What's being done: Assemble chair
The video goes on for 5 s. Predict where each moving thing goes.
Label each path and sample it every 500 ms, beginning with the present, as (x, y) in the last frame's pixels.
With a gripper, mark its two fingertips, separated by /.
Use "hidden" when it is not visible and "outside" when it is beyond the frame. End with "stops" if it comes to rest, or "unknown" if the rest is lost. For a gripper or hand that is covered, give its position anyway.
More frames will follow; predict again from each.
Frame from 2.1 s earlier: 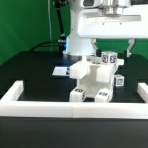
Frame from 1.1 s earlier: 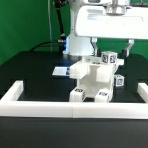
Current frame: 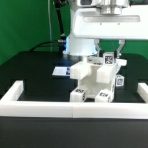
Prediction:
white cube nut with markers: (109, 59) (111, 60) stops
gripper: (104, 57)/(114, 57) (105, 58)/(113, 58) (104, 57)/(123, 58) (103, 57)/(128, 58) (97, 50)/(120, 52) (108, 49)/(133, 51) (108, 51)/(133, 53) (104, 51)/(130, 52) (102, 54)/(126, 52) (99, 59)/(123, 58) (106, 59)/(117, 59)

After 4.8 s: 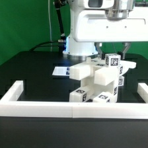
white cube nut with markers: (113, 61) (112, 61) (108, 61) (108, 61) (108, 61) (108, 61) (108, 61) (108, 61) (107, 61) (105, 62) (105, 62)
gripper: (101, 59)/(121, 58) (106, 58)/(117, 59) (103, 58)/(113, 60) (104, 58)/(112, 61) (100, 56)/(121, 60) (99, 56)/(125, 58) (97, 57)/(123, 58) (95, 58)/(120, 58) (102, 58)/(113, 58) (100, 58)/(112, 59) (101, 57)/(111, 59)

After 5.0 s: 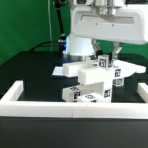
white toy chair: (99, 79) (102, 79) (103, 79) (104, 79) stops
gripper: (101, 57)/(111, 59) (102, 57)/(110, 59) (104, 57)/(110, 60) (103, 53)/(117, 58) (106, 41)/(126, 42) (109, 40)/(130, 41) (110, 41)/(133, 41) (120, 40)/(141, 39) (117, 43)/(139, 42) (116, 45)/(138, 44) (115, 49)/(136, 48)

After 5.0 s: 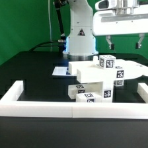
white cube nut with markers: (119, 80) (119, 80) (119, 80) (119, 80) (119, 80) (119, 81) (119, 81) (115, 81) (115, 80) (112, 79) (111, 80)
gripper: (115, 49)/(136, 48) (112, 60)/(133, 61) (110, 69)/(130, 71) (108, 74)/(128, 76) (108, 74)/(128, 76) (111, 75)/(131, 78) (115, 76)/(127, 77) (121, 77)/(122, 77) (121, 76)/(121, 76) (117, 75)/(127, 76) (111, 75)/(131, 77)

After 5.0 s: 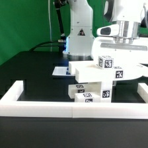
white cube nut with markers: (111, 80) (111, 80) (111, 80) (112, 80) (112, 78) (113, 67) (114, 52) (112, 50) (108, 46) (105, 45) (104, 45)
gripper: (111, 75)/(131, 77) (105, 78)/(125, 81) (106, 79)/(120, 81) (108, 79)/(117, 81) (109, 77)/(117, 78) (111, 63)/(120, 64) (110, 52)/(119, 52) (105, 48)/(114, 48) (103, 44)/(113, 44) (100, 43)/(110, 43) (99, 44)/(110, 44)

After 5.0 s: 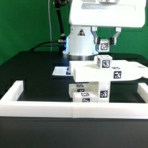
white cube nut with markers: (104, 45) (100, 48) (97, 50) (98, 51) (98, 51) (98, 51) (99, 51) (98, 52) (97, 52) (95, 55) (95, 55)
gripper: (99, 44)/(110, 44) (93, 47)/(104, 47) (93, 49)/(103, 49) (94, 49)/(104, 50) (94, 49)/(105, 50) (94, 49)/(104, 50) (95, 49)/(105, 50) (94, 50)/(105, 51) (93, 51)/(104, 51) (91, 53)/(102, 54) (88, 52)/(105, 54)

